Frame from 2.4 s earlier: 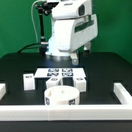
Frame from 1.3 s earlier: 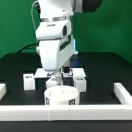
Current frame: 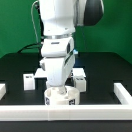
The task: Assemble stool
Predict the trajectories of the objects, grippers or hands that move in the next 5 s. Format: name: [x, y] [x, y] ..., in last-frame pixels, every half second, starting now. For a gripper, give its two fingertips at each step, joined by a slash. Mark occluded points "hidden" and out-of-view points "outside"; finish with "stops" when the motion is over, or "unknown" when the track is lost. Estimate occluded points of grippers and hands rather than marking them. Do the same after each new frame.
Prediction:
round white stool seat: [62, 97] [62, 97] [61, 97] [62, 98] [67, 98] [87, 100] [97, 101] [106, 101] [105, 100] [104, 100] [104, 100]
gripper: [63, 93]/[67, 84] [64, 96]/[68, 87] [65, 93]/[66, 90] [65, 92]/[66, 91] [67, 92]/[67, 91] [85, 93]/[85, 93] [100, 94]/[100, 94] [109, 94]/[109, 94] [107, 96]/[109, 92] [105, 88]/[110, 80] [80, 75]/[87, 68]

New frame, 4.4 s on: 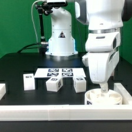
gripper: [106, 91]/[110, 83] [85, 76]/[92, 70] [75, 75]/[84, 69] [67, 76]/[83, 71] [66, 76]/[86, 72] [68, 76]/[89, 75] [68, 78]/[89, 76] [70, 79]/[90, 77] [72, 80]/[91, 78] [71, 83]/[91, 80] [71, 85]/[91, 82]

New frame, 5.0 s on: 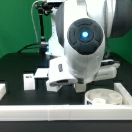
white tagged stool leg: [80, 83] [80, 83] [84, 80] [89, 75] [94, 72] [100, 69] [105, 67] [107, 70] [110, 74] [114, 73] [119, 75]
gripper: [71, 85]/[91, 82] [73, 88]/[92, 85] [78, 87]/[87, 86] [82, 82]/[92, 81] [95, 71]/[105, 70] [95, 72]/[106, 71] [99, 69]/[111, 67] [101, 70]/[114, 69] [104, 72]/[117, 70] [108, 66]/[121, 63] [111, 70]/[124, 68]

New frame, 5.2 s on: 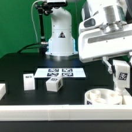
round white stool seat: [104, 100] [101, 100] [100, 100] [100, 100] [99, 100] [99, 100] [94, 100] [93, 100] stops
white tagged stool leg: [121, 76] [118, 78] [115, 77] [114, 77] [114, 79] [114, 82] [108, 83] [104, 83] [102, 84] stops
gripper: [115, 71]/[128, 69] [112, 74]/[125, 72] [110, 74]/[123, 72] [108, 73]/[121, 71] [108, 75]/[120, 73] [108, 78]/[121, 77] [102, 79]/[115, 77] [99, 80]/[111, 78] [93, 82]/[117, 77] [93, 71]/[119, 67] [93, 70]/[119, 66]

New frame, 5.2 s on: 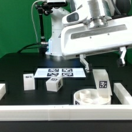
gripper: [92, 71]/[118, 67] [92, 74]/[118, 70] [90, 74]/[115, 68] [94, 74]/[118, 67] [95, 75]/[117, 67] [98, 77]/[113, 68] [102, 78]/[107, 70] [109, 77]/[105, 70] [113, 75]/[106, 68] [110, 76]/[105, 69] [105, 81]/[100, 73]

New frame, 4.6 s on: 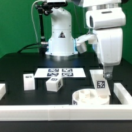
round white stool seat: [91, 100] [91, 100] [91, 100] [91, 100] [95, 100] [100, 100] [104, 99] [105, 99] stops
white tagged stool leg: [100, 84] [100, 84] [100, 83] [100, 83] [104, 83] [110, 83] [114, 83] [116, 83] [118, 84] [119, 84] [121, 84]
gripper: [108, 77]/[103, 70] [105, 81]/[100, 73] [103, 79]/[101, 75] [101, 79]/[104, 75] [101, 79]/[110, 75] [104, 79]/[116, 76] [108, 78]/[121, 76] [109, 78]/[122, 77] [110, 78]/[122, 78] [112, 77]/[122, 79] [108, 74]/[129, 76]

